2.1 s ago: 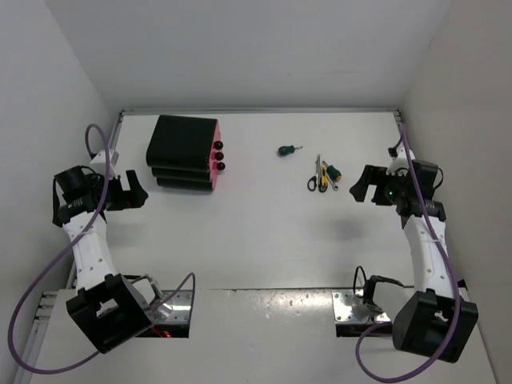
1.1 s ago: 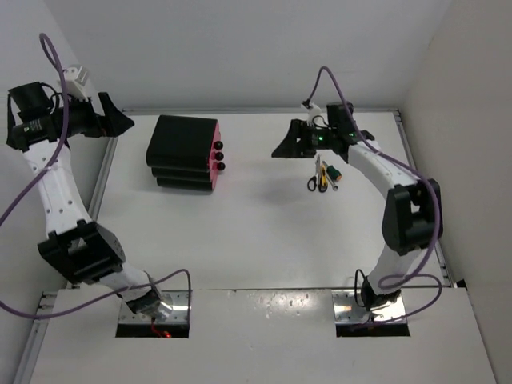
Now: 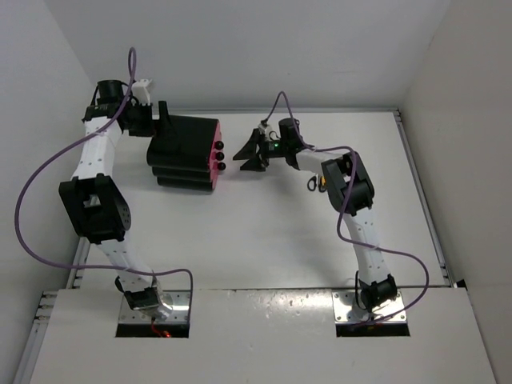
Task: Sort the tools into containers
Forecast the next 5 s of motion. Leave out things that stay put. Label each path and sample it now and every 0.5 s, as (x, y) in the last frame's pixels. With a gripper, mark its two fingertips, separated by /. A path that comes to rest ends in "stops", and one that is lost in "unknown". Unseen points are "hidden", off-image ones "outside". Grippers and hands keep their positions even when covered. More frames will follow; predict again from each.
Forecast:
pink drawer with black knob: (198, 165) (198, 165) (198, 165) (198, 165) (198, 165) (198, 165) (210, 165) (225, 167) (232, 168) stops
stubby green screwdriver: hidden (289, 150) (289, 150) (289, 150) (289, 150) (289, 150) (289, 150) hidden hidden (305, 154) (305, 154)
robot's left gripper: (153, 132)/(174, 133) (151, 132)/(174, 133) (152, 134)/(176, 135) (152, 134)/(176, 135) (152, 134)/(175, 135) (151, 134)/(175, 134) (152, 134)/(175, 134) (151, 134)/(175, 133) (151, 134)/(175, 133) (151, 133)/(175, 133) (133, 120)/(161, 120)
robot's right gripper: (235, 159)/(241, 168) (232, 163)/(237, 173) (225, 167)/(228, 174) (223, 163)/(225, 170) (221, 164)/(223, 169) (223, 166)/(223, 167) (237, 165)/(237, 168) (251, 167)/(252, 169) (256, 165)/(258, 172) (260, 163)/(267, 170) (285, 144)/(297, 145)

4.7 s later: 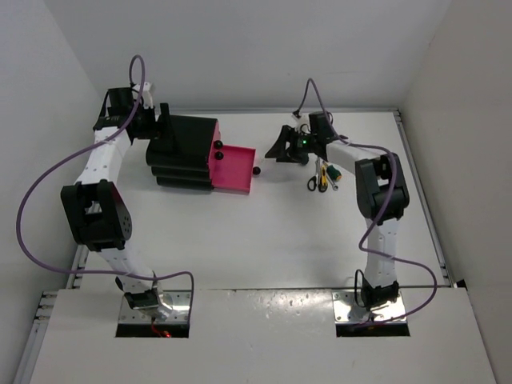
stubby green screwdriver: (305, 154) (305, 154) (305, 154) (303, 153) (259, 150) (236, 157) (238, 163) (238, 171) stops
robot's left gripper: (146, 132)/(171, 132) (124, 104)/(156, 105) (132, 127)/(162, 128) (130, 127)/(160, 127) (131, 130)/(160, 130) (128, 131)/(157, 130) (129, 134)/(158, 133) (132, 134)/(161, 133) (137, 137)/(165, 136) stops
robot's right gripper: (268, 156)/(277, 159) (304, 142)/(318, 141) (303, 155)/(316, 156) (304, 154)/(308, 155) (261, 153)/(266, 152) (238, 161)/(242, 160) (237, 162)/(244, 160) (240, 158)/(254, 154) (323, 159)/(337, 157) (330, 176)/(343, 173) (334, 177)/(345, 175)

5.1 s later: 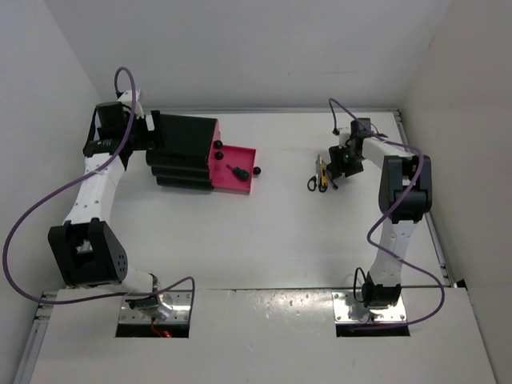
stubby green screwdriver: (238, 172) (238, 172) (238, 172) (238, 172) (238, 172) (238, 172) (238, 181) stops
green screwdriver with orange cap: (332, 170) (334, 167) (321, 153) (266, 164) (240, 164) (236, 157) (241, 159) stops
robot's left gripper: (137, 138)/(165, 136) (138, 139)/(165, 137) (138, 139)/(165, 138) (139, 140)/(166, 139) (139, 140)/(166, 138) (140, 140)/(167, 138) (141, 140)/(168, 138) (122, 126)/(146, 121) (116, 144)/(141, 137) (122, 154)/(146, 148) (123, 155)/(147, 149)
robot's right gripper: (334, 177)/(345, 175) (334, 174)/(342, 172) (331, 170)/(338, 168) (266, 173)/(272, 170) (243, 175)/(249, 173) (239, 162)/(245, 160) (235, 163)/(247, 160) (267, 154)/(276, 147) (278, 177)/(283, 165) (267, 176)/(270, 162) (256, 182)/(258, 166)

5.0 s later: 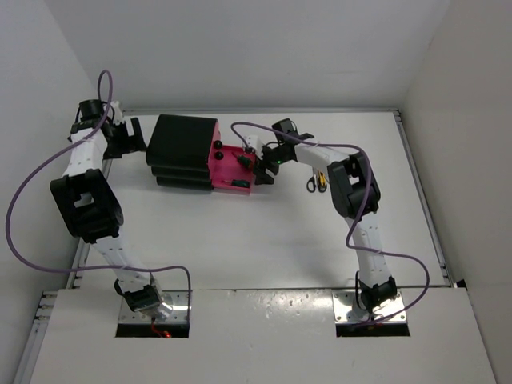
black drawer cabinet: (182, 153) (184, 154) (187, 155) (191, 157) stops
pink drawer with black knob: (234, 169) (230, 168) (221, 168) (210, 167) stops
pink drawer with black knob: (194, 154) (196, 154) (198, 155) (203, 157) (204, 158) stops
stubby green screwdriver: (238, 183) (234, 182) (227, 180) hidden hidden hidden hidden hidden hidden hidden hidden
green screwdriver with orange cap: (243, 160) (238, 159) (229, 157) hidden hidden hidden hidden hidden hidden hidden hidden
robot's left gripper: (123, 155)/(147, 149) (127, 159)/(151, 154) (133, 160)/(157, 157) (143, 164)/(165, 162) (149, 161)/(170, 159) (151, 159)/(172, 155) (133, 134)/(157, 131) (148, 131)/(174, 135) (164, 134)/(189, 139) stops
robot's right gripper: (256, 182)/(258, 166) (250, 179)/(251, 164) (243, 181)/(243, 165) (232, 180)/(231, 163) (228, 183)/(228, 164) (228, 185)/(231, 167) (260, 171)/(266, 155) (253, 157)/(260, 162) (251, 157)/(252, 167) (235, 152)/(235, 164) (233, 151)/(232, 164)

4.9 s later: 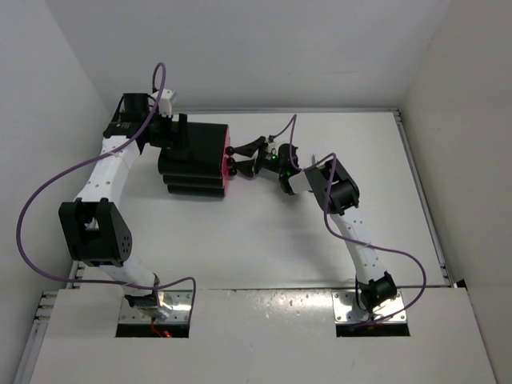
pink drawer with black knob: (206, 160) (206, 160) (206, 160) (206, 160) (210, 160) (223, 162) (236, 164) (240, 164) stops
robot's left gripper: (163, 137)/(188, 143) (162, 138)/(187, 143) (161, 138)/(187, 143) (164, 141)/(189, 146) (164, 140)/(189, 145) (161, 139)/(187, 144) (160, 139)/(186, 143) (159, 139)/(185, 143) (160, 139)/(185, 143) (160, 139)/(186, 143) (141, 118)/(171, 121)
robot's right gripper: (232, 151)/(232, 164) (236, 157)/(235, 167) (233, 159)/(233, 167) (231, 160)/(231, 164) (236, 160)/(236, 164) (251, 161)/(252, 164) (261, 164)/(261, 167) (267, 163)/(267, 167) (264, 162)/(265, 172) (281, 153)/(286, 161) (314, 155)/(319, 154)

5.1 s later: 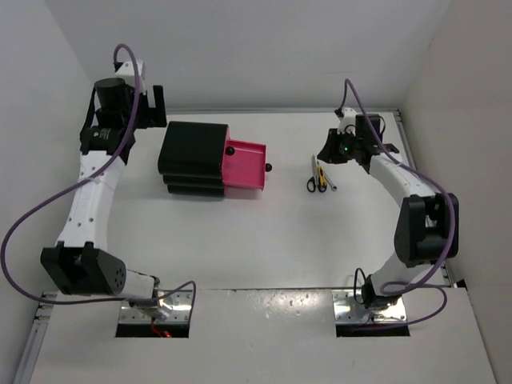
yellow utility knife: (322, 176) (322, 176) (322, 176) (325, 177) (326, 179) (326, 179) (326, 179) (326, 179) (325, 180) (318, 185) (303, 194)
black-handled scissors: (315, 176) (315, 176) (315, 176) (315, 176) (315, 176) (315, 176) (315, 176) (315, 176) (314, 177) (303, 172) (275, 155)
robot's left gripper: (129, 109)/(162, 110) (124, 123)/(157, 123) (122, 125)/(155, 124) (125, 126)/(156, 125) (124, 126)/(156, 125) (124, 127)/(156, 126) (123, 128)/(154, 126) (122, 131)/(153, 129) stops
robot's right gripper: (318, 157)/(320, 156) (311, 181)/(313, 181) (314, 172)/(315, 172) (322, 172)/(323, 172) (322, 171)/(326, 171) (316, 170)/(321, 170) (315, 170)/(320, 169) (312, 170)/(318, 169) (313, 171)/(316, 171) (302, 176)/(302, 176) (281, 144)/(281, 144)

